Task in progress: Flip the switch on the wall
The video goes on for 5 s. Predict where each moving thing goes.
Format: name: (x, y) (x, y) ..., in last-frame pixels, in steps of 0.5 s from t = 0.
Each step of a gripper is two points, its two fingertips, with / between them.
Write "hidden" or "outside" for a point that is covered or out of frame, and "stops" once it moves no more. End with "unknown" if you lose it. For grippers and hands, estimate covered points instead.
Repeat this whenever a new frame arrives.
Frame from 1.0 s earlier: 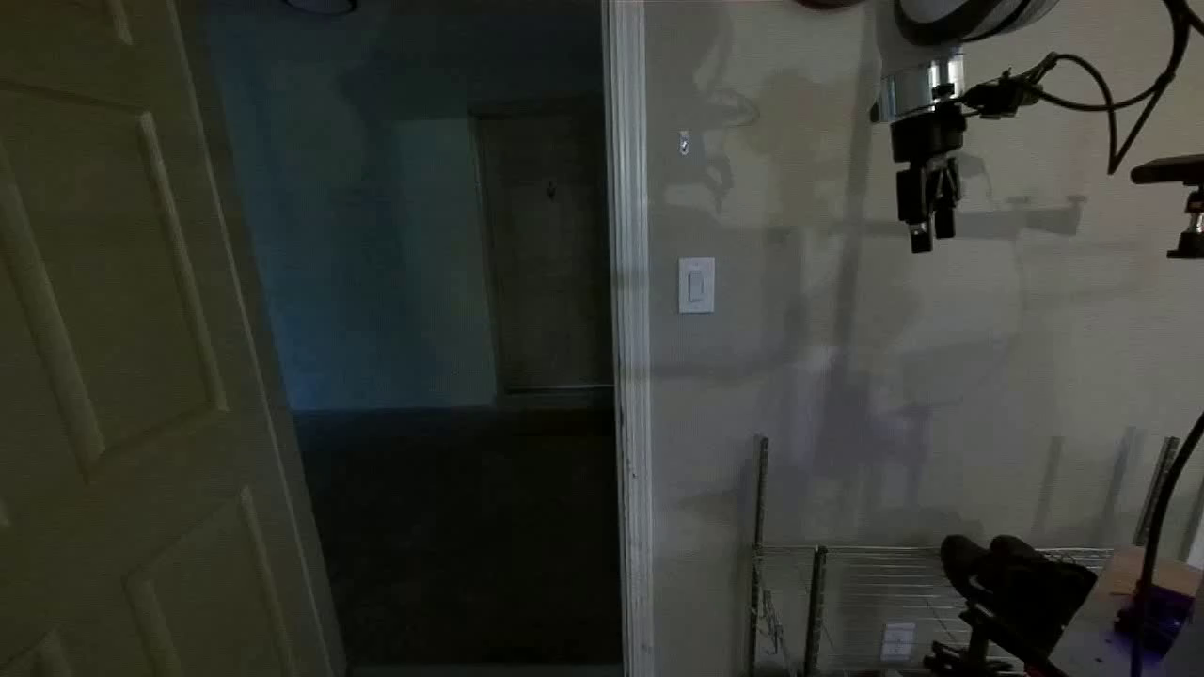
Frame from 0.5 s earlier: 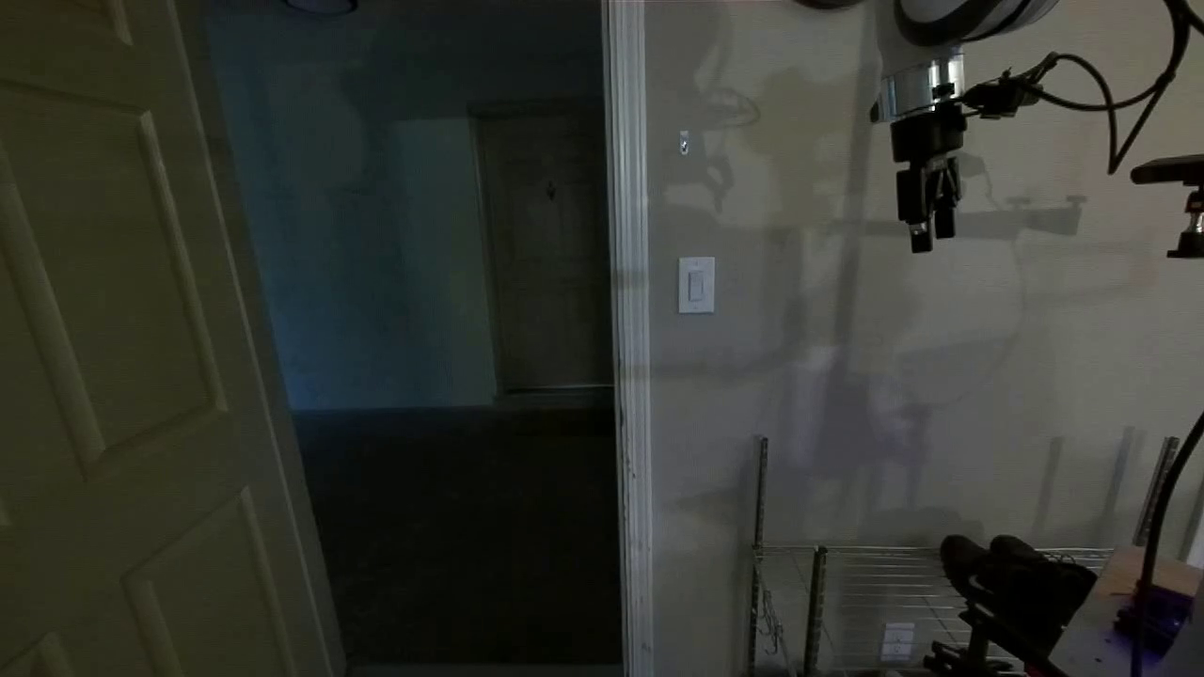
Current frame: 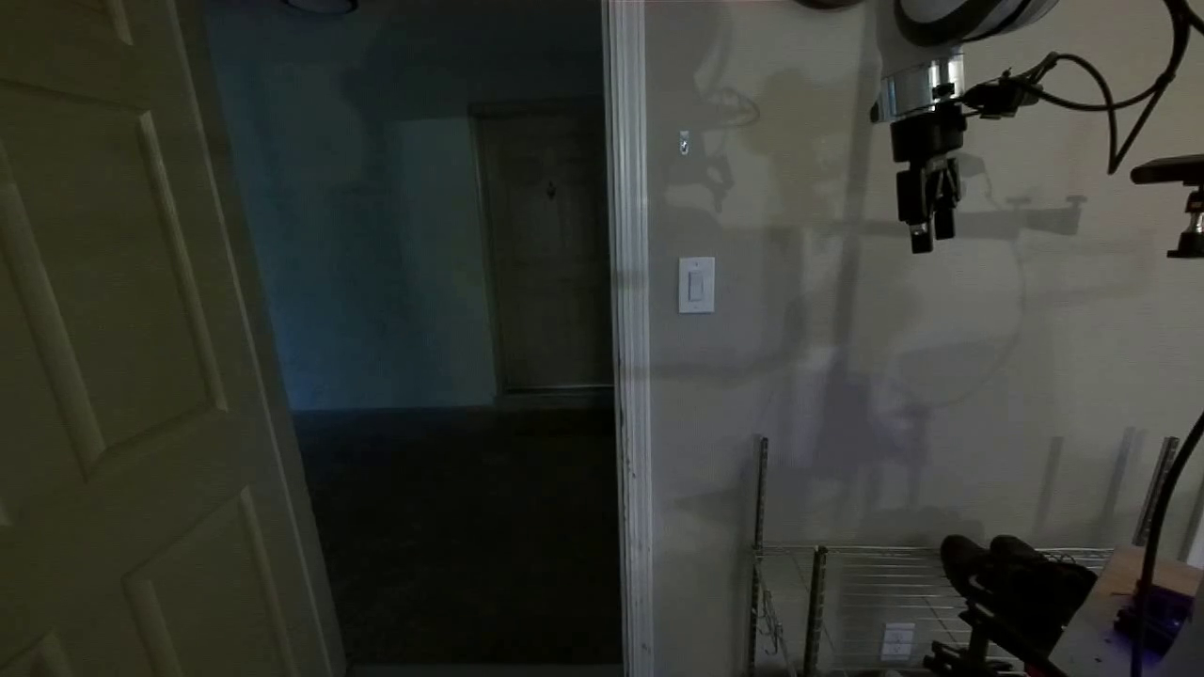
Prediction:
gripper: (947, 238)/(924, 252) (921, 258)/(909, 266) (823, 299)/(822, 300) (760, 303)/(758, 303) (736, 288)/(734, 288) (720, 280)/(718, 281) (709, 283)/(708, 284) (706, 273)/(704, 274) (708, 281)/(707, 282) stops

